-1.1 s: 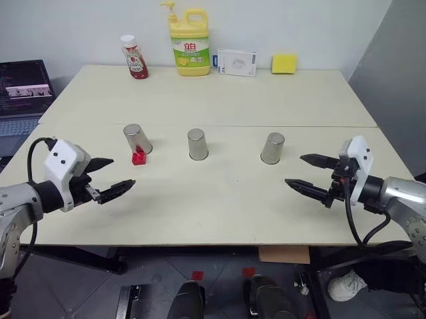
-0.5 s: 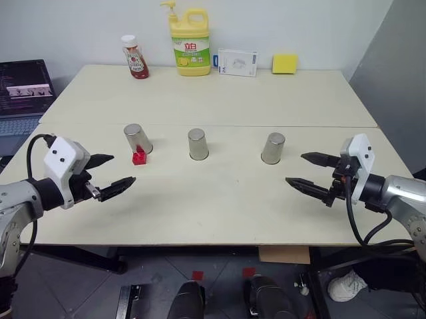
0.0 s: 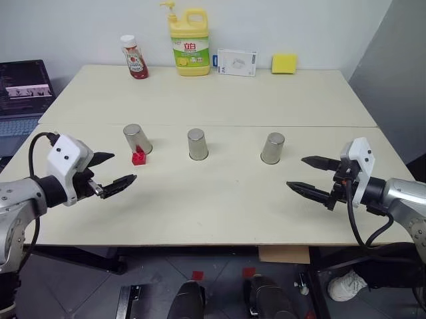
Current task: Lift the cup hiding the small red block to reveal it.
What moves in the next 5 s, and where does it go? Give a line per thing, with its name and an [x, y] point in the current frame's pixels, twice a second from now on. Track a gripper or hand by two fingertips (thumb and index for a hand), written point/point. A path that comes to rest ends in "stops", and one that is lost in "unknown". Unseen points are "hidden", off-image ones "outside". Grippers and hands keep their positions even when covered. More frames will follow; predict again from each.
steel cup: [138, 139] [138, 139] [137, 141] [144, 147] [184, 132] [201, 143] [203, 142] [201, 143] [198, 139] [180, 126] [167, 143]
steel cup: [198, 144] [198, 144] [198, 144] [189, 146] [151, 150] [131, 142] stops
small red block: [139, 158] [139, 158] [139, 158] hidden hidden hidden hidden hidden hidden [201, 151] [203, 151]
left gripper: [115, 155]/[137, 175] [116, 158]/[138, 179] [119, 159]/[140, 180] [121, 158]/[140, 179] [124, 158]/[143, 179] [136, 151]/[155, 172] [172, 138]/[189, 154] [190, 130]/[206, 142] [196, 129]/[211, 138] [179, 116]/[193, 123] [161, 128]/[178, 135]
right gripper: [301, 159]/[286, 183] [302, 159]/[287, 183] [302, 160]/[287, 184] [301, 162]/[287, 186] [300, 162]/[285, 186] [294, 160]/[278, 186] [272, 162]/[259, 190] [270, 162]/[257, 191] [270, 160]/[257, 190] [269, 158]/[256, 187] [268, 156]/[256, 185]
hand on the left: outside [325, 103]/[320, 100] [139, 148]/[128, 126] [148, 152]/[136, 133] [192, 137]/[177, 121] [217, 146]/[183, 139] outside outside outside outside outside
hand on the right: outside [389, 218]/[382, 229] [362, 170]/[342, 182] [305, 90]/[302, 103] [155, 142]/[138, 151] [134, 132]/[120, 134] outside outside outside outside outside

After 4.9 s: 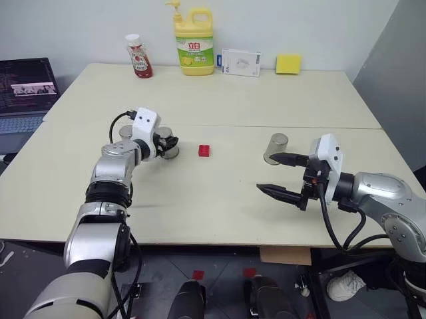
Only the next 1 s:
left gripper: [164, 133]/[178, 139] [150, 109]/[174, 117] [134, 125]/[156, 143]
right gripper: [268, 156]/[256, 185] [269, 157]/[257, 185] [276, 152]/[262, 179]

